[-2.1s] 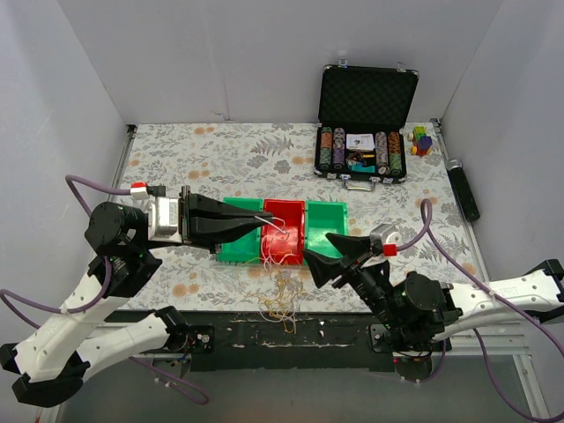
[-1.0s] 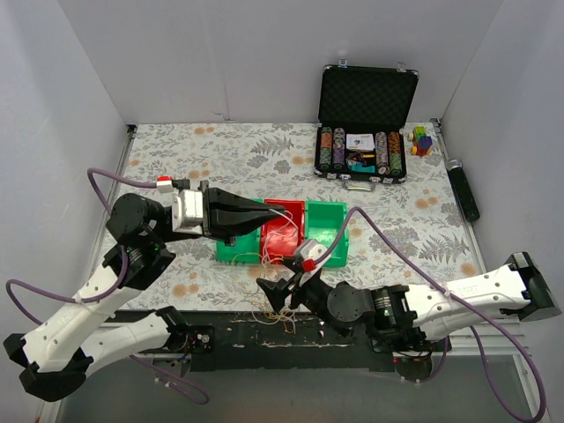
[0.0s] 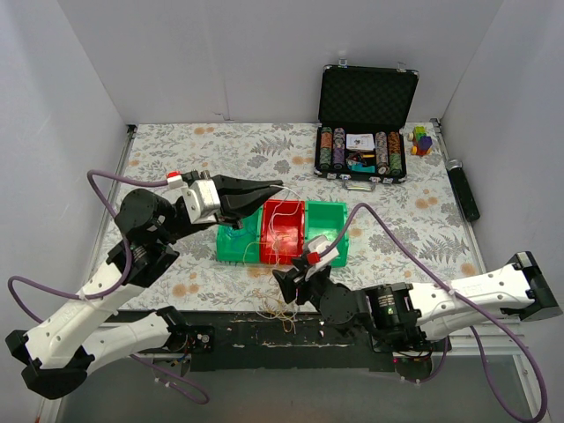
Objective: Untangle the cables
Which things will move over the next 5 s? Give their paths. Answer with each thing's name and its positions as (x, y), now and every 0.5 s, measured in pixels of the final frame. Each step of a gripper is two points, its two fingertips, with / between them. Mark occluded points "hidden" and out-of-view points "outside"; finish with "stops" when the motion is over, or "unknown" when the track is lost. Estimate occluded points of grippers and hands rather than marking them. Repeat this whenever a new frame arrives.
white cable: (280, 247) (280, 238) (279, 237) (280, 234) (288, 217) (278, 184) (263, 133) (293, 169) (309, 186) (321, 198) (332, 209)
yellow cable: (278, 296) (278, 296) (279, 297) (281, 297) (290, 298) (301, 297) (305, 297) (314, 295) (319, 294) (323, 293) (328, 293)
short white cable: (277, 300) (277, 298) (278, 298) (280, 298) (288, 296) (300, 293) (306, 293) (315, 291) (322, 289) (328, 286) (335, 284)
robot's left gripper: (282, 181)/(283, 184) (285, 173)/(287, 176) (285, 173)/(287, 176) (284, 173)/(285, 176) (268, 140)/(270, 143) (266, 100)/(269, 104) (202, 28)/(206, 33) (278, 96)/(281, 99) (324, 144)/(325, 147) (329, 153)/(331, 155) (331, 174)/(332, 176)
robot's right gripper: (273, 270)/(290, 258) (262, 269)/(283, 254) (253, 259)/(270, 247) (260, 253)/(260, 253) (304, 283)/(304, 283) (320, 298)/(320, 298) (328, 303)/(328, 303) (337, 304)/(337, 304) (358, 286)/(358, 286) (364, 283)/(364, 283) (364, 283)/(364, 283)

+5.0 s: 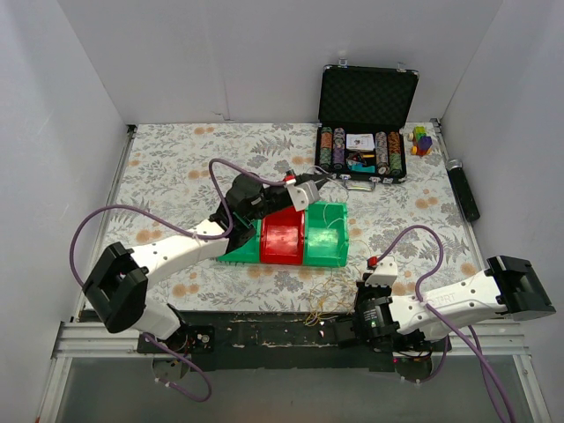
white cable: (333, 210) (331, 212) (329, 214) (328, 221) (329, 236) stops
short white cable: (335, 284) (335, 284) (335, 284) (335, 284) (335, 284) (335, 284) (335, 284) (335, 284) (335, 284) (328, 284) (323, 284)
robot's left gripper: (331, 174)/(332, 177) (320, 153)/(322, 156) (318, 163)/(320, 166) (330, 187)/(331, 190) (332, 211)/(333, 213) (334, 222)/(334, 224) (323, 218)/(324, 220) (319, 219)/(323, 227) (315, 197)/(328, 224) (307, 226)/(307, 264) (321, 245)/(316, 278)
robot's right gripper: (364, 283)/(364, 283) (364, 283)/(364, 283) (364, 283)/(364, 283) (363, 283)/(363, 283) (363, 283)/(363, 283) (363, 283)/(363, 283) (363, 282)/(363, 282) (363, 282)/(363, 282) (358, 278)/(358, 278) (335, 253)/(335, 253) (320, 245)/(320, 245)

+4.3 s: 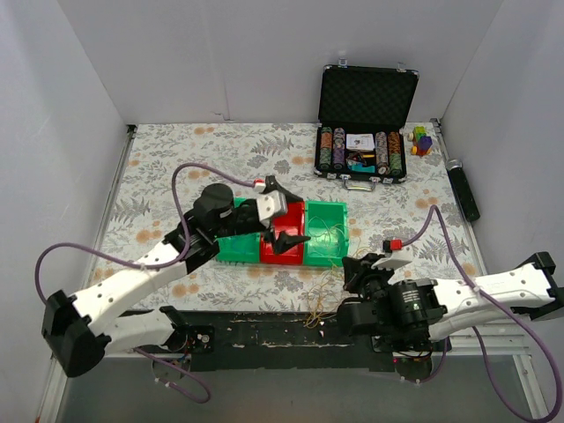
yellow cable: (327, 290) (323, 286) (320, 281) (314, 262) (302, 242) (304, 250) (310, 249) (303, 241) (300, 230) (299, 215) (269, 184)
short white cable: (330, 284) (325, 284) (320, 284) (312, 271) (296, 254) (298, 263) (306, 262) (298, 254) (294, 251) (300, 248) (292, 250)
robot's left gripper: (303, 201)/(311, 237) (317, 242)/(312, 279) (322, 257)/(322, 260) (323, 196)/(324, 198) (319, 184)/(320, 187) (322, 191)/(323, 194) (322, 195)/(323, 198) (318, 187)/(319, 190) (317, 173)/(317, 177) (285, 113)/(286, 118) (263, 75)/(266, 80)
robot's right gripper: (346, 258)/(346, 258) (325, 246)/(325, 246) (320, 242)/(320, 242) (308, 249)/(330, 242) (322, 243)/(349, 238) (312, 243)/(345, 234) (299, 249)/(328, 230) (289, 261)/(304, 246) (284, 264)/(288, 260) (298, 290)/(299, 289) (307, 302)/(307, 302)

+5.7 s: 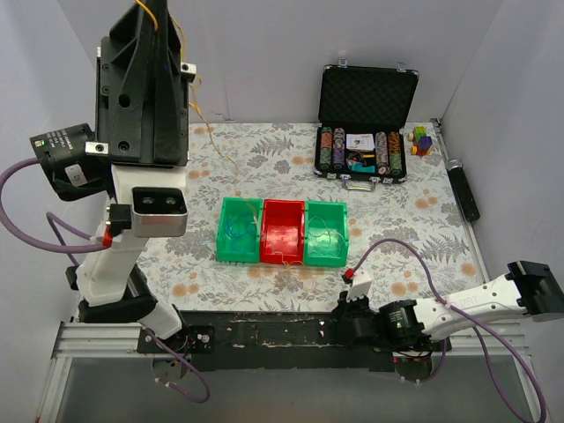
yellow cable: (227, 166) (224, 195) (256, 256) (263, 260) (265, 260) (266, 260) (268, 262) (277, 272) (287, 282) (293, 288) (295, 290)
short white cable: (268, 238) (258, 242) (256, 248) (263, 255) (266, 257) (268, 259) (273, 266) (291, 265) (308, 263) (321, 262) (325, 258)
robot's left gripper: outside outside (258, 96)/(262, 99) (268, 100)/(272, 103) (276, 100)/(280, 103) (277, 100)/(281, 103) (274, 96)/(278, 99) (284, 95)/(288, 98) (314, 136)/(315, 138) (304, 151)/(306, 153) (306, 169)/(307, 171)
robot's right gripper: (334, 311)/(334, 311) (340, 310)/(340, 310) (304, 284)/(329, 275) (295, 258)/(324, 240) (278, 273)/(302, 249) (274, 278)/(279, 270) (281, 285)/(281, 285) (313, 301)/(313, 301) (316, 283)/(316, 283) (320, 274)/(320, 274) (323, 269)/(323, 269)

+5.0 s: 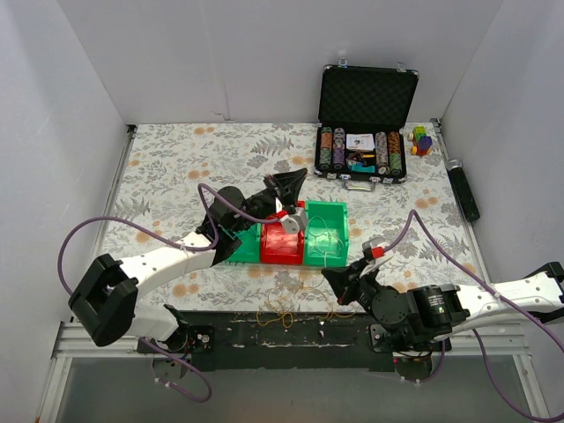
short white cable: (325, 258) (330, 253) (335, 251) (336, 250) stops
robot's left gripper: (306, 170)/(307, 172) (316, 163)/(318, 165) (306, 189)/(306, 191) (295, 212)/(295, 214) (291, 227)/(291, 230) (293, 209)/(290, 241) (284, 219)/(278, 255) (276, 266)/(273, 279) stops
robot's right gripper: (323, 269)/(323, 269) (327, 264)/(327, 264) (332, 261)/(332, 261) stops

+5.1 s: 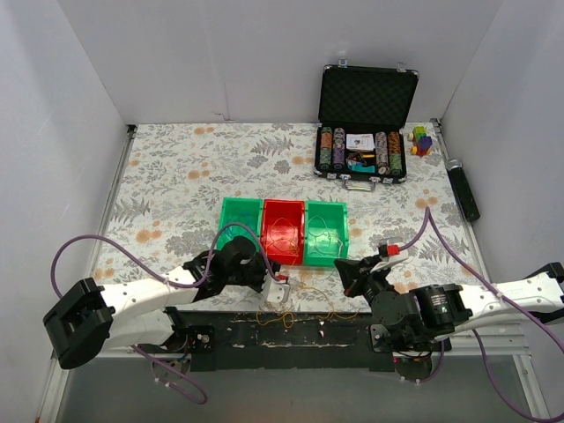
yellow cable: (295, 295) (295, 295) (295, 294) (296, 292) (296, 292) (296, 292) (299, 289) (301, 286) (303, 280) (308, 270) (308, 269)
short white cable: (339, 249) (339, 249) (339, 249) (339, 248) (340, 248) (340, 245) (331, 236) (318, 226) (315, 219) (313, 209) (311, 205)
robot's left gripper: (278, 265)/(275, 278) (274, 269)/(273, 276) (280, 263)/(280, 265) (288, 246)/(288, 248) (288, 238)/(288, 240) (287, 218)/(291, 249) (309, 244)/(303, 284) (314, 266)/(307, 290) (318, 266)/(318, 269) (324, 235)/(323, 238) (325, 227)/(324, 230)
robot's right gripper: (336, 260)/(336, 260) (335, 260)/(335, 260) (335, 260)/(335, 260) (335, 260)/(335, 260) (335, 260)/(335, 260) (337, 259)/(337, 259) (328, 245)/(328, 245) (314, 234)/(314, 234) (310, 235)/(321, 229) (301, 257)/(329, 242) (312, 249)/(324, 243)

